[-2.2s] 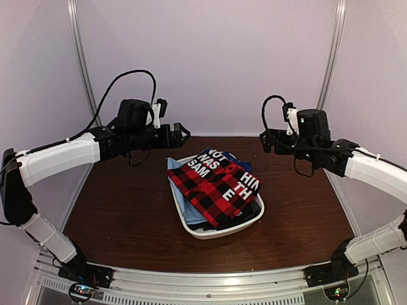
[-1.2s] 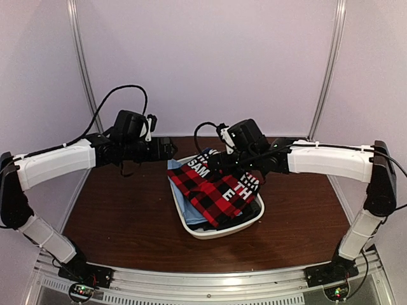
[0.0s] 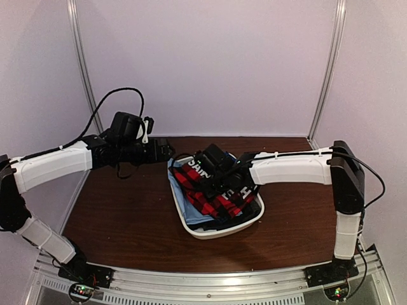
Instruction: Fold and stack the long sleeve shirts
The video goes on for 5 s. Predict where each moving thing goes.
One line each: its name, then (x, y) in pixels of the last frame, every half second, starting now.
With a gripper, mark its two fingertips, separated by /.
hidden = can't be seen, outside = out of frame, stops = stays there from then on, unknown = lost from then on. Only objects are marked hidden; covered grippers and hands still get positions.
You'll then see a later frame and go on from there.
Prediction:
red and black plaid shirt: (214, 186) (220, 177) (233, 164) (251, 147) (256, 135) (260, 126) (263, 122) (266, 124) (274, 133) (280, 144) (277, 147)
white basket with folded shirts: (216, 197) (216, 197) (216, 197) (216, 197) (216, 197) (216, 197) (216, 197) (212, 194) (194, 183) (151, 164) (124, 159)
robot's left gripper: (153, 156)/(174, 151) (157, 158)/(178, 154) (165, 165)/(185, 162) (162, 168)/(183, 165) (158, 176)/(179, 173) (157, 182)/(173, 180) (181, 172)/(197, 170) (184, 167)/(199, 164) (168, 158)/(182, 154) (113, 150)/(126, 144) (92, 150)/(107, 143)
robot's right gripper: (210, 183)/(210, 183) (227, 154)/(227, 153) (259, 120)/(260, 120) (267, 102)/(268, 102) (268, 92)/(269, 92) (270, 81)/(271, 81) (273, 76)/(273, 76) (277, 82)/(278, 82) (284, 93)/(285, 93) (288, 102)/(289, 102) (285, 108)/(285, 108)

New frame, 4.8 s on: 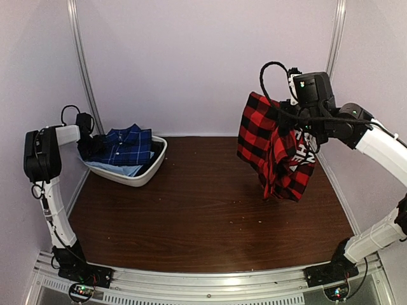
red and black plaid shirt: (277, 146) (275, 149) (269, 156) (260, 163) (220, 156) (216, 185) (214, 196) (214, 196) (215, 196) (215, 191) (215, 178)
white basket with folded shirts: (124, 159) (124, 159) (124, 158) (124, 150) stops
robot's left gripper: (91, 156)/(104, 149) (120, 144)/(138, 139) (133, 190)/(152, 188) (131, 174)/(148, 170) (134, 167)/(152, 164) (136, 155)/(154, 151) (143, 177)/(162, 174) (153, 206)/(171, 201) (172, 211)/(184, 206) (177, 205)/(178, 205) (177, 157)/(177, 157)
robot's right gripper: (286, 107)/(287, 107) (282, 110)/(283, 110) (272, 119)/(273, 119) (266, 128)/(267, 127) (227, 124)/(228, 124) (242, 135)/(251, 136) (230, 167)/(250, 162) (195, 206)/(212, 193) (194, 215)/(209, 202) (210, 200)/(211, 200) (260, 179)/(261, 179)

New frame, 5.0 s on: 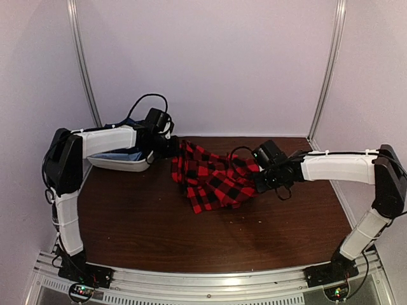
red and black plaid shirt: (214, 177) (223, 185) (226, 189) (227, 190) (230, 194) (234, 209) stops
robot's left gripper: (179, 154)/(179, 153) (197, 144)/(206, 143) (182, 145)/(198, 142) (203, 182)/(217, 183) (208, 194)/(221, 196) (186, 200)/(200, 202) (183, 186)/(198, 187) (187, 182)/(203, 182) (185, 177)/(201, 179) (193, 180)/(199, 181) (193, 172)/(193, 172)
robot's right gripper: (261, 182)/(261, 182) (243, 209)/(257, 205) (244, 175)/(260, 173) (244, 174)/(256, 172) (249, 195)/(260, 192) (254, 219)/(266, 215) (240, 172)/(259, 169) (221, 174)/(243, 169) (223, 178)/(240, 173) (227, 176)/(241, 173) (236, 168)/(241, 168)

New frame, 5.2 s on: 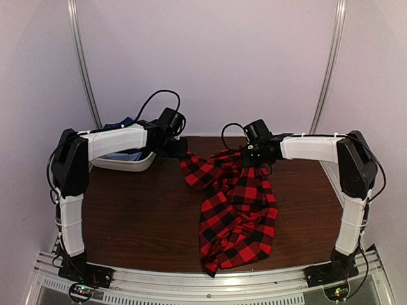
red and black plaid shirt: (235, 206) (232, 196) (232, 191) (233, 189) (233, 191) (233, 193) (233, 193) (234, 187) (234, 176) stops
robot's left gripper: (181, 153)/(181, 153) (140, 106)/(140, 106) (124, 89)/(124, 89) (124, 84)/(124, 84) (169, 129)/(169, 129) (183, 150)/(193, 151) (191, 173)/(200, 174) (180, 171)/(188, 171) (177, 155)/(188, 155) (202, 162)/(215, 166) (227, 191)/(241, 198)
robot's right gripper: (249, 158)/(250, 158) (307, 126)/(307, 126) (333, 105)/(333, 105) (339, 102)/(340, 103) (309, 144)/(317, 144) (271, 158)/(286, 157) (261, 181)/(274, 181) (270, 175)/(282, 177) (275, 165)/(287, 167) (265, 165)/(279, 165) (270, 176)/(285, 176)

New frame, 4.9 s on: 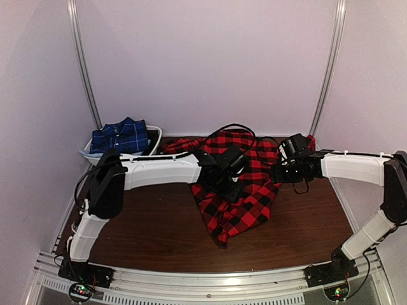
red and black plaid shirt: (234, 175) (234, 175) (234, 175) (234, 175) (234, 175) (234, 175) (234, 175) (233, 176) (231, 180) stops
robot's left gripper: (226, 189)/(240, 196) (220, 190)/(232, 197) (214, 194)/(215, 195) (184, 197)/(185, 198) (185, 202)/(189, 203) (175, 194)/(179, 195) (170, 193)/(174, 194) (167, 189)/(170, 189) (153, 190)/(159, 190) (171, 194)/(177, 193) (180, 203)/(186, 203)
robot's right gripper: (269, 176)/(284, 176) (270, 176)/(286, 176) (265, 180)/(280, 179) (251, 192)/(267, 188) (230, 193)/(244, 192) (224, 193)/(233, 193) (222, 193)/(224, 193) (198, 199)/(198, 199) (168, 216)/(175, 213) (208, 192)/(220, 189) (237, 198)/(251, 195)

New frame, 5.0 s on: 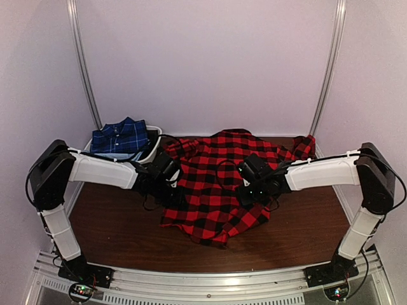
red and black plaid shirt: (229, 182) (229, 182) (230, 183) (230, 185) (230, 186) (230, 186) (230, 186) (232, 187) (233, 189) stops
robot's left gripper: (180, 203)/(186, 203) (178, 208)/(184, 208) (177, 208)/(183, 208) (176, 208)/(182, 208) (173, 210)/(179, 210) (172, 211)/(178, 211) (171, 211)/(177, 211) (169, 212)/(175, 212) (167, 213)/(173, 213) (165, 214)/(171, 214) (163, 217)/(169, 217)
robot's right gripper: (237, 198)/(251, 195) (243, 208)/(255, 205) (263, 215)/(263, 215) (265, 228)/(279, 226) (239, 209)/(254, 206) (234, 216)/(248, 211) (252, 215)/(254, 215) (291, 233)/(292, 233) (286, 214)/(299, 218) (260, 227)/(272, 228) (267, 239)/(280, 242)

